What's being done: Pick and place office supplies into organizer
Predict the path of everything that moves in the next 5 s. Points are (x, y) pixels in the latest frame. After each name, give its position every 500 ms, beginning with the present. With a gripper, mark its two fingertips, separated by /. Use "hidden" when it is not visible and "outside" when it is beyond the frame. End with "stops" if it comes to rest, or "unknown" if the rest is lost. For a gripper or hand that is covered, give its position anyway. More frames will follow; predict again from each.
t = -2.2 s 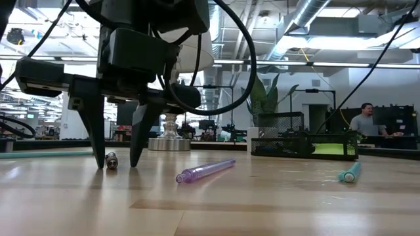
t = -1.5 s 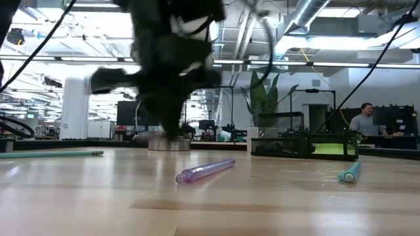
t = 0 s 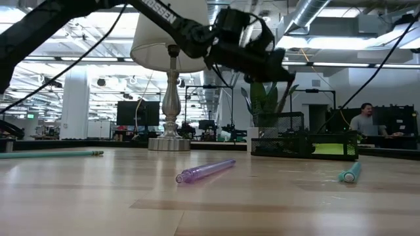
dark metallic pen: (283, 103) (283, 115) (283, 128) (283, 133) stops
teal pencil: (50, 155) (50, 155) (50, 155) (50, 155) (50, 155) (50, 155) (50, 155) (66, 149) (105, 136) (144, 123) (255, 49)
robot's left gripper: (293, 77)/(294, 77) (284, 100)/(288, 100) (273, 50)/(277, 48) (160, 44)/(163, 38) (72, 94)/(71, 91) (109, 140)/(114, 140) (107, 143)/(111, 142) (99, 155)/(103, 155) (104, 155)/(104, 155) (191, 98)/(191, 98) (246, 6)/(246, 6)

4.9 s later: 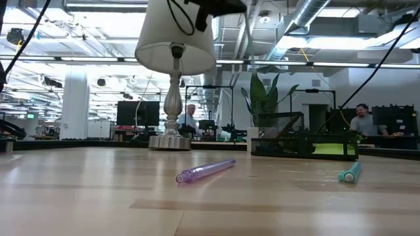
teal pencil: (251, 45) (272, 64) (267, 102) (263, 115) (261, 121) stops
purple pen: (205, 170) (205, 170) (205, 170) (205, 170) (205, 170) (205, 170) (205, 170) (205, 170) (205, 170) (209, 170) (227, 153)
robot's left gripper: (245, 9)/(245, 9) (264, 27)/(264, 27) (265, 62)/(266, 62) (266, 65)/(272, 61) (300, 25)/(304, 18) (215, 78)/(222, 70) (188, 82)/(198, 70) (181, 129)/(199, 119) (167, 192)/(186, 189) (166, 191)/(175, 191) (196, 163)/(196, 163)

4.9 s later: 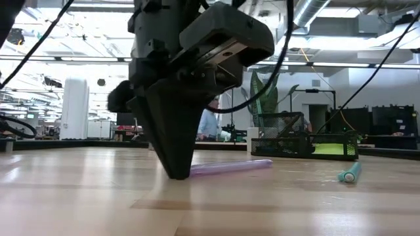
purple pen: (223, 168) (242, 95) (255, 75) (264, 92) (272, 108) (271, 112) (271, 116) (270, 121) stops
robot's left gripper: (183, 177)/(183, 177) (208, 87)/(208, 87) (235, 63)/(235, 63) (241, 88)/(241, 88) (251, 91)/(251, 91) (255, 87)/(255, 87) (257, 97)/(257, 97) (270, 90)/(266, 93) (268, 56)/(265, 61) (218, 33)/(220, 32) (197, 21)/(199, 19)

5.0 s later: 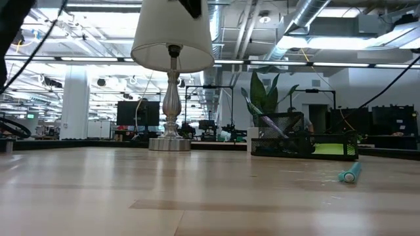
teal pen with clip: (351, 173) (351, 173) (351, 173) (351, 173) (351, 173) (351, 173) (351, 173) (350, 173) (333, 173) (307, 173) (301, 173)
robot's left gripper: (197, 21)/(199, 19) (118, 3)/(120, 1) (221, 12)/(223, 2) (297, 55)/(302, 46) (254, 59)/(259, 50) (250, 56)/(255, 46) (251, 61)/(257, 53) (251, 61)/(257, 53) (250, 59)/(256, 49) (246, 59)/(251, 49) (244, 56)/(250, 45)
robot's right gripper: outside outside outside outside outside (390, 31)/(372, 39) (381, 101)/(364, 102) (360, 129)/(344, 128) (355, 161)/(337, 159) (324, 140)/(308, 139) (309, 165)/(293, 161)

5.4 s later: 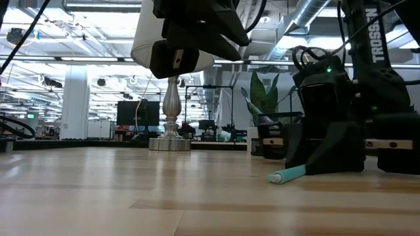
teal pen with clip: (295, 172) (282, 167) (272, 117) (282, 66) (292, 81) (293, 99) (292, 113) (291, 122) stops
robot's left gripper: (239, 55)/(244, 44) (235, 55)/(240, 43) (194, 37)/(195, 36) (182, 37)/(182, 37) (183, 47)/(183, 47) (179, 53)/(179, 53) (178, 53)/(178, 53) (178, 53)/(178, 53) (179, 53)/(179, 53) (181, 58)/(181, 58) (181, 60)/(181, 60)
robot's right gripper: (327, 192)/(308, 189) (291, 193)/(286, 192) (271, 118)/(269, 120) (284, 57)/(284, 58) (296, 84)/(296, 85) (281, 113)/(282, 113) (276, 114)/(280, 114) (292, 58)/(295, 61) outside (357, 34)/(352, 51) outside

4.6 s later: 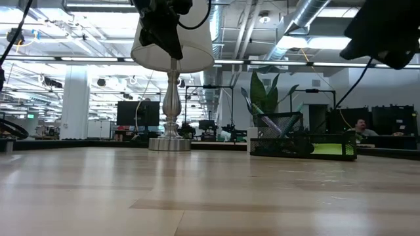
robot's left gripper: (181, 59)/(181, 59) (181, 60)/(181, 60) (186, 57)/(186, 57) (188, 55)/(188, 55) stops
robot's right gripper: (352, 33)/(347, 51) outside outside outside outside outside outside outside outside outside (282, 98)/(282, 98)

